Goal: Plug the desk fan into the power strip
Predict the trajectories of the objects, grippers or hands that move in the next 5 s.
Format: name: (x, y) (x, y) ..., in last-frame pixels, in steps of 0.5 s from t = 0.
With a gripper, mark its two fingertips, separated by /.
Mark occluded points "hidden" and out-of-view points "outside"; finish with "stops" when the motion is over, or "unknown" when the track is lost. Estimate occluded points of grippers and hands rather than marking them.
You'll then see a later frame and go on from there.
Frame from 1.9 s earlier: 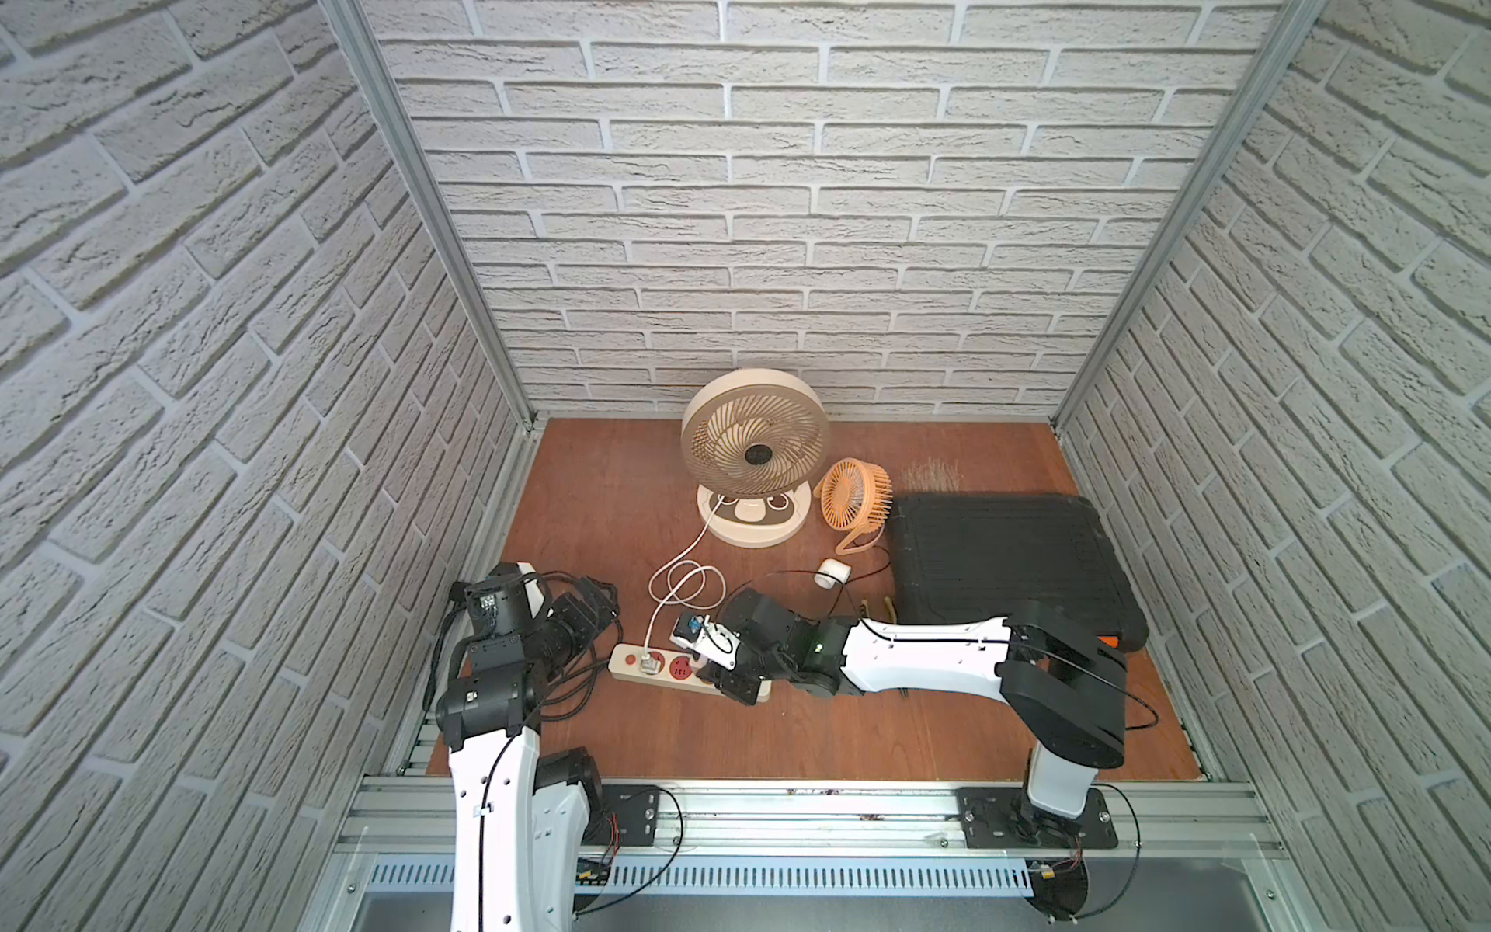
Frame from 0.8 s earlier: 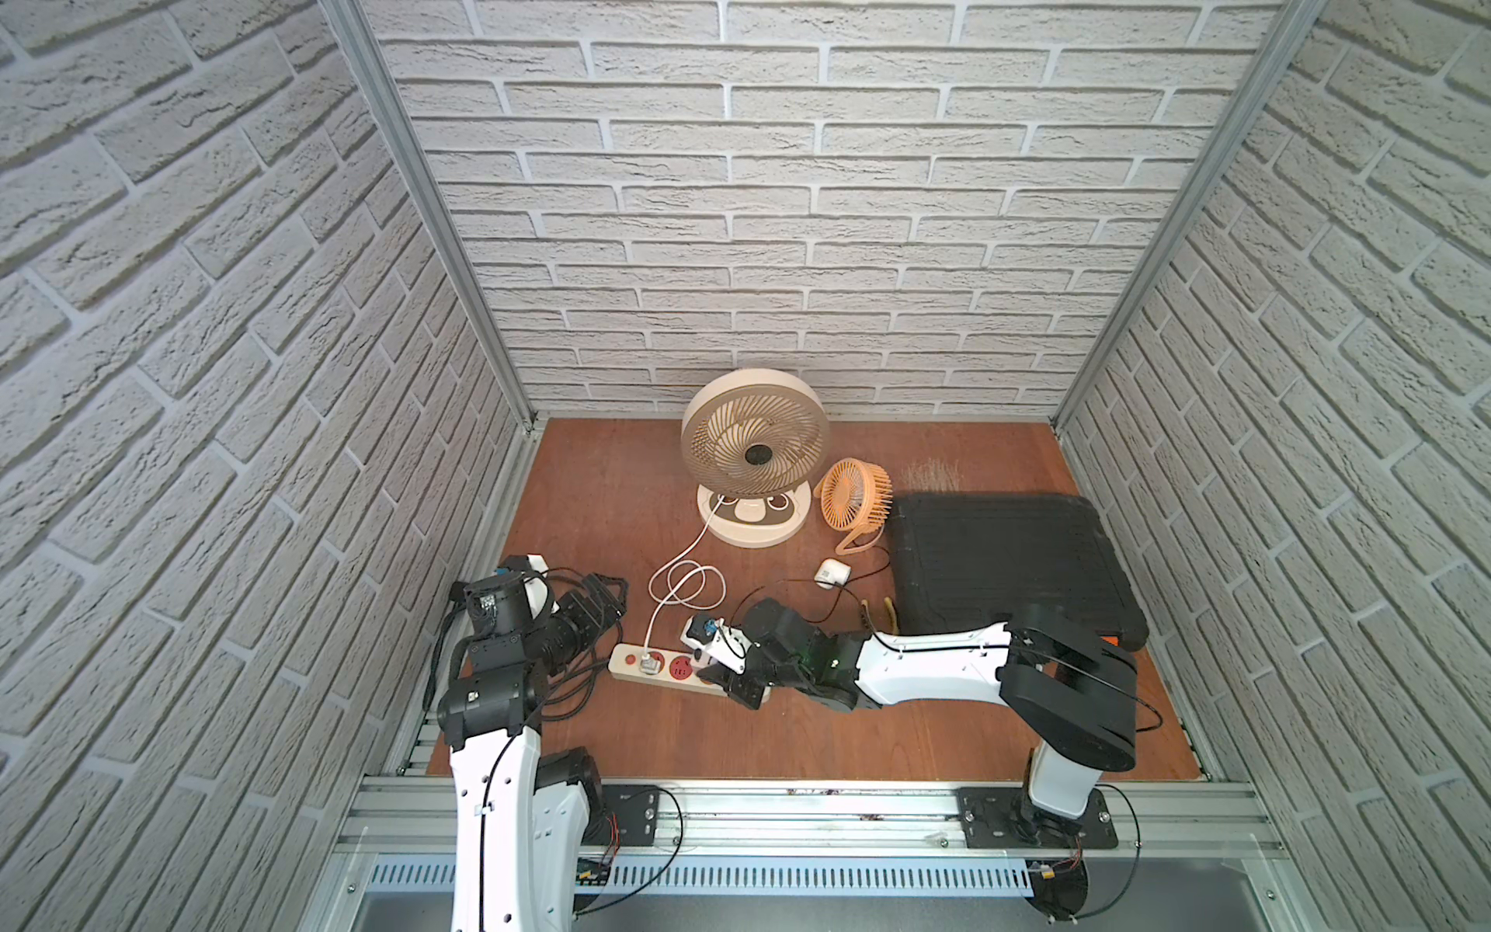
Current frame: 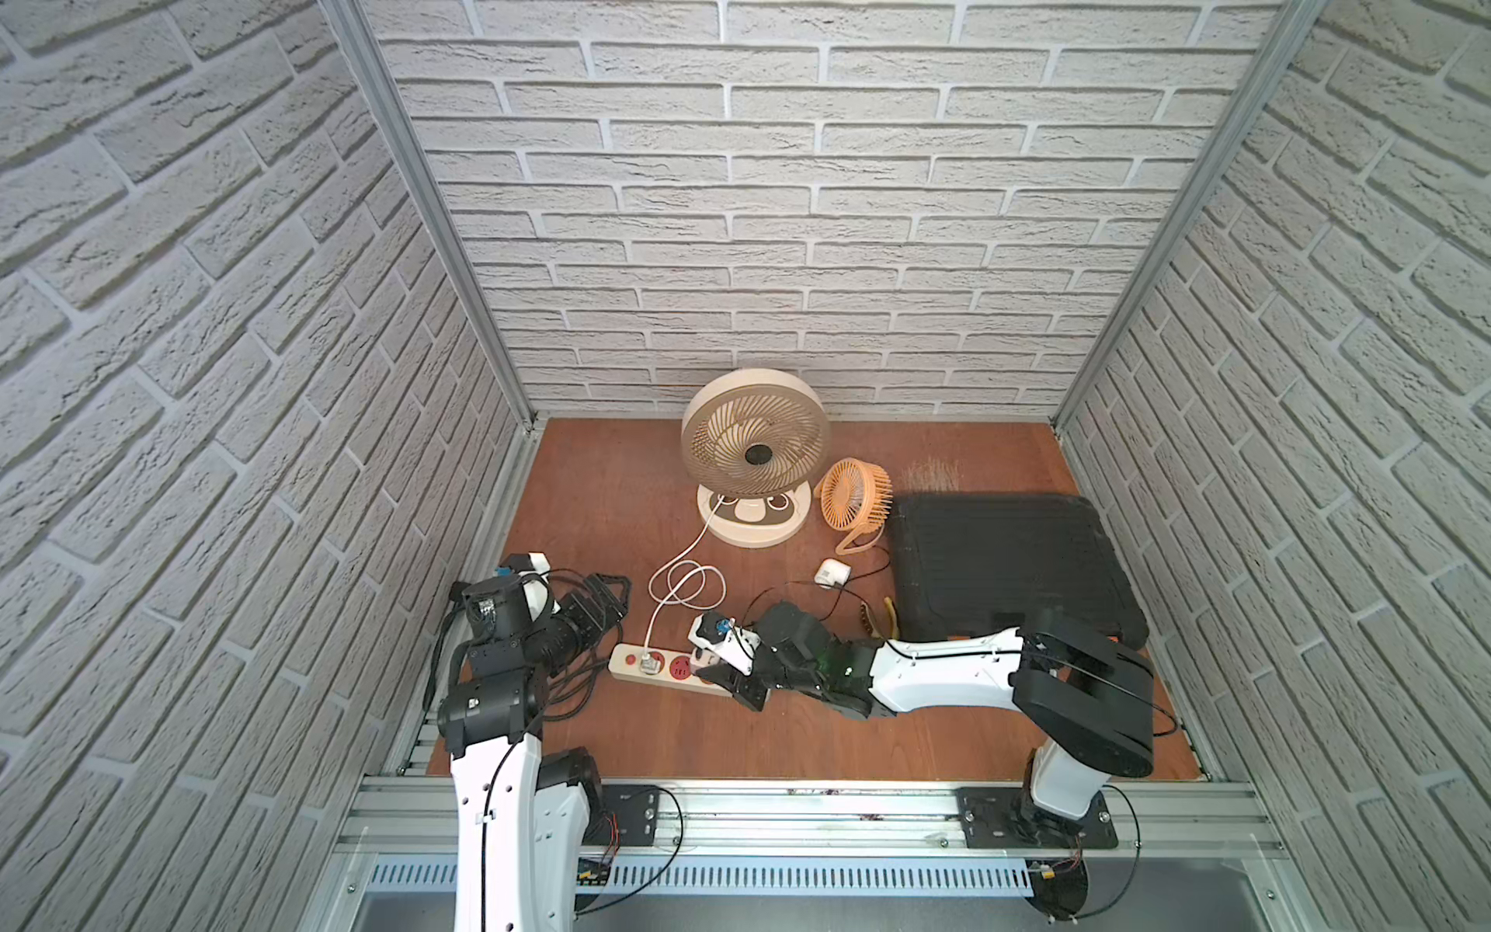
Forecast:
left gripper: (629, 599)/(624, 578) (631, 596)/(629, 573) (633, 596)/(634, 573) (636, 598)/(640, 574) (645, 601)/(649, 577) (655, 606)/(659, 580) (664, 617)/(673, 589) (664, 620)/(673, 594) (663, 623)/(672, 598) (661, 629)/(670, 603) (659, 644)/(669, 620)
right gripper: (697, 673)/(711, 655) (694, 676)/(711, 655) (697, 676)/(711, 655) (699, 676)/(711, 655) (698, 676)/(711, 655) (697, 676)/(711, 655) (697, 676)/(711, 655) (701, 678)/(713, 657) (715, 682)/(724, 659) (727, 687)/(735, 662) (724, 696)/(745, 666)

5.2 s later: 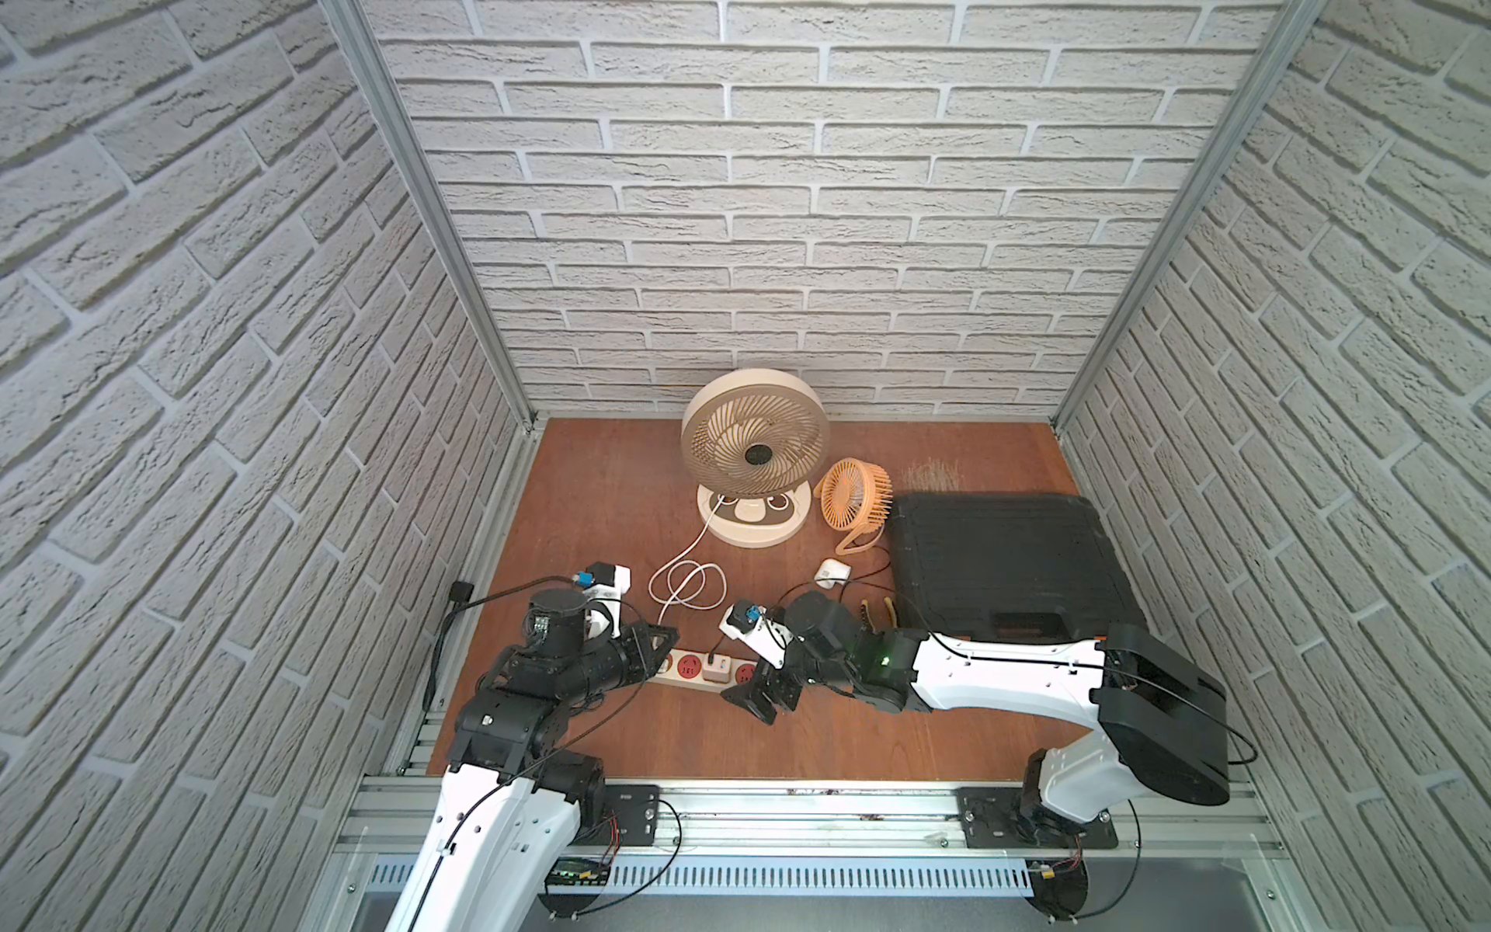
left gripper: (666, 652)/(676, 629) (679, 665)/(690, 642) (689, 669)/(695, 646) (694, 677)/(697, 654) stops
right gripper: (722, 694)/(745, 666) (714, 681)/(733, 659) (712, 673)/(726, 655) stops

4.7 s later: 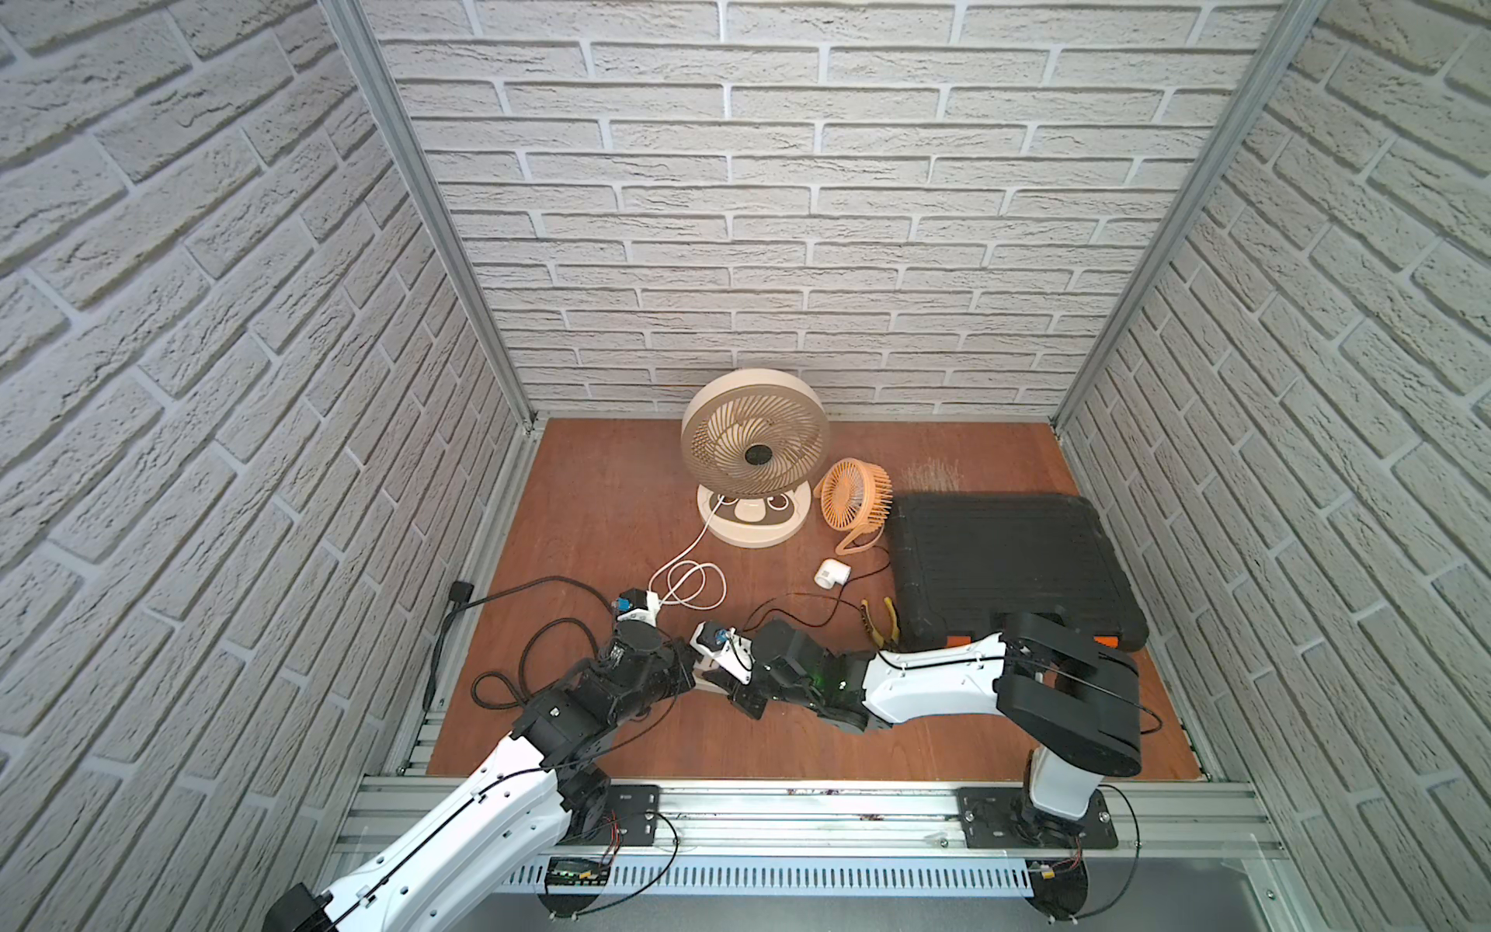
right gripper: (704, 676)/(715, 657) (704, 676)/(715, 657) (704, 676)/(715, 657) (704, 676)/(715, 657) (704, 676)/(715, 657) (704, 676)/(715, 657) (706, 676)/(717, 658) (711, 678)/(720, 659) (730, 691)/(738, 667) (737, 694)/(750, 670) (757, 694)/(791, 676)

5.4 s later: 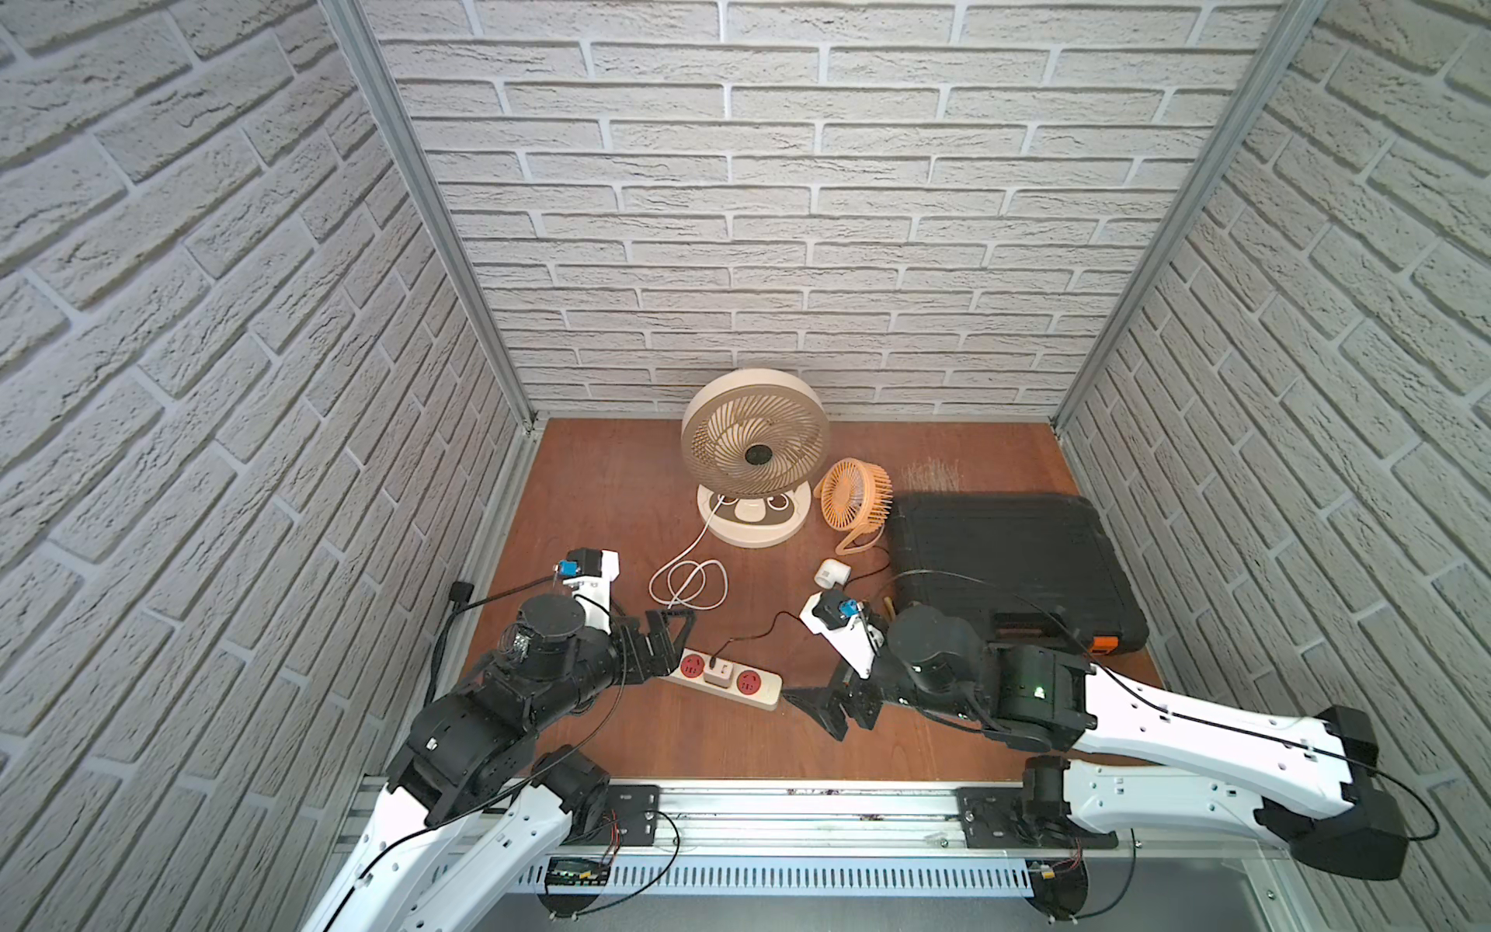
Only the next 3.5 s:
left gripper: (671, 659)/(694, 613) (651, 612)/(666, 555) (638, 553)/(632, 504) (620, 573)/(609, 539) (636, 583)/(632, 557) (643, 565)/(641, 538) (653, 572)/(651, 542) (655, 571)/(652, 541)
right gripper: (783, 694)/(834, 676) (837, 642)/(890, 636) (928, 561)/(960, 551) (978, 574)/(1006, 575) (978, 558)/(999, 572) (964, 540)/(977, 567) (940, 533)/(954, 563) (939, 531)/(953, 562)

